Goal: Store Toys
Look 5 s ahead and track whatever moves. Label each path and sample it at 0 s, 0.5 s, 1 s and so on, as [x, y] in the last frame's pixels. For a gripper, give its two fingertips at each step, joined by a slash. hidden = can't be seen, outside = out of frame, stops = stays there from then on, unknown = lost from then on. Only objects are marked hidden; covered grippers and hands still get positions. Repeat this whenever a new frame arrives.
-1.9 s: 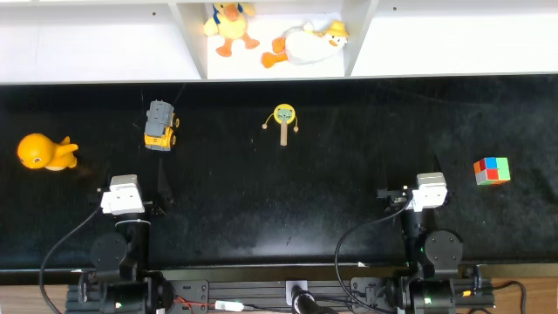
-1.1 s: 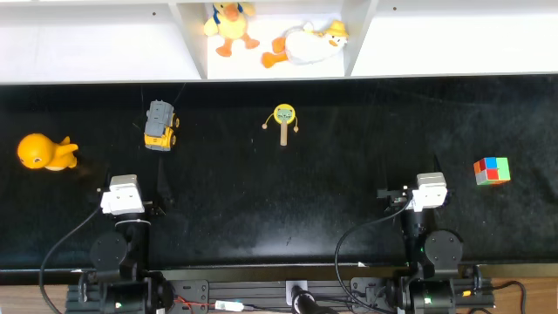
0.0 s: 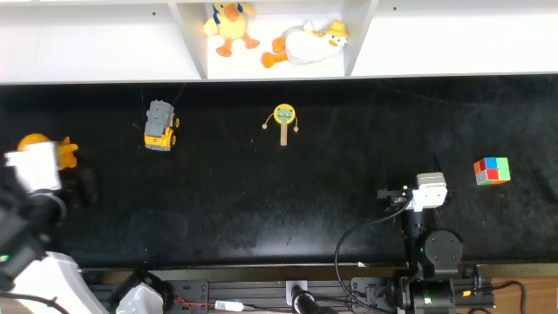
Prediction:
orange dinosaur toy: [46, 153] [46, 153] [46, 153] [44, 153] [45, 147] [39, 96] [51, 62] [51, 56] [51, 50] stops
robot's left gripper: [48, 172]/[96, 165] [8, 180]/[56, 169] [11, 160]/[57, 154] [28, 152]/[46, 149] [38, 159]/[43, 158] [18, 94]/[23, 92] [38, 58]/[43, 56] [39, 56]/[44, 55] [41, 49]/[45, 48] [43, 43]/[51, 40] [34, 48]/[75, 36]

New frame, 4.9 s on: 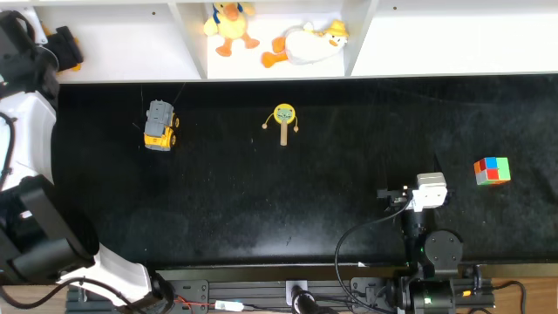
yellow and grey toy truck: [160, 126] [160, 126] [160, 126] [160, 126] [160, 126] [160, 126] [158, 126] [154, 126] [150, 87] [154, 57] [155, 52]
robot's left gripper: [33, 46]/[68, 35] [38, 59]/[83, 46] [26, 83]/[72, 67] [103, 146]/[147, 134] [132, 144]/[172, 139] [139, 130]/[171, 127] [147, 127]/[167, 125] [139, 131]/[160, 130] [134, 91]/[156, 89] [139, 52]/[162, 51] [121, 76]/[166, 73]

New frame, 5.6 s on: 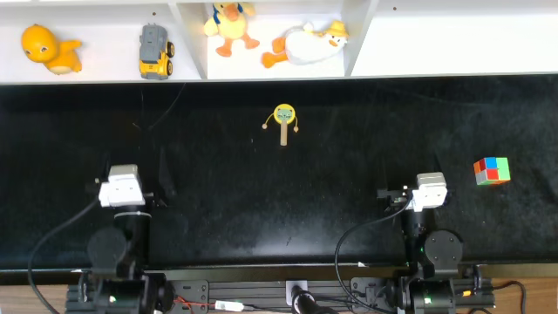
robot's left gripper: [111, 152]/[162, 149] [120, 162]/[168, 160] stops
robot's right gripper: [384, 158]/[434, 154] [384, 158]/[434, 154] [384, 158]/[434, 154] [385, 157]/[434, 155] [359, 162]/[405, 165] [293, 145]/[336, 142] [267, 149]/[308, 146] [269, 143]/[308, 144] [279, 141]/[298, 141] [287, 143]/[292, 143] [368, 172]/[372, 173]

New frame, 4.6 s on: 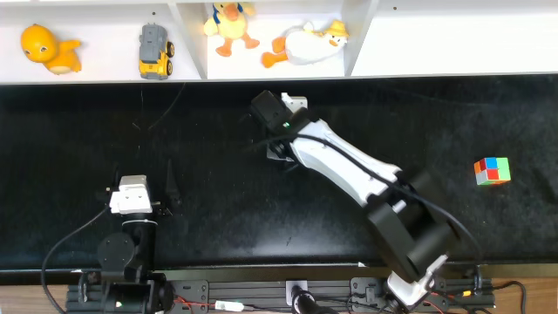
yellow rattle drum: hidden hidden [386, 86] [383, 64] [380, 42] [379, 37] stops
robot's right gripper: [293, 146]/[297, 146] [388, 171]/[393, 172] [389, 98]/[394, 96] [387, 65]/[392, 64] [378, 63]/[395, 59] [374, 152]/[419, 137] [390, 166]/[442, 153] [424, 175]/[476, 175] [474, 186]/[524, 190] [469, 185]/[514, 183] [467, 171]/[508, 172]

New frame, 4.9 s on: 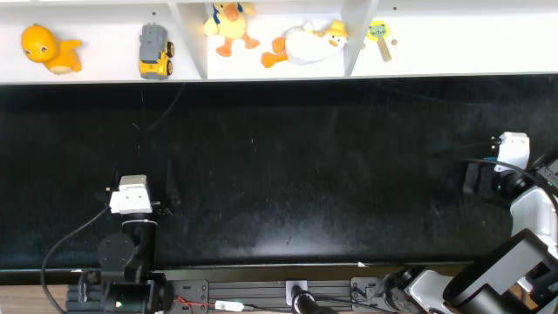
multicoloured puzzle cube: [492, 171] [487, 170] [486, 169] [487, 168] [487, 168] [487, 168] [487, 168] [488, 168] [484, 151] [496, 97] [484, 61]
robot's right gripper: [468, 173]/[511, 174] [473, 169]/[498, 171] [497, 131]/[524, 134] [479, 147]/[509, 152] [485, 170]/[517, 177] [479, 170]/[511, 177] [476, 169]/[505, 176] [478, 171]/[498, 176] [479, 159]/[500, 163] [484, 100]/[508, 103] [478, 68]/[500, 71]

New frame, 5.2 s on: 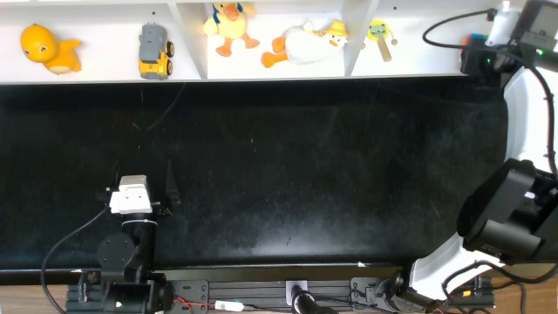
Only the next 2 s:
robot's right gripper: [468, 57]/[490, 58] [458, 52]/[492, 54] [452, 83]/[500, 87] [390, 141]/[438, 141] [375, 161]/[421, 156]

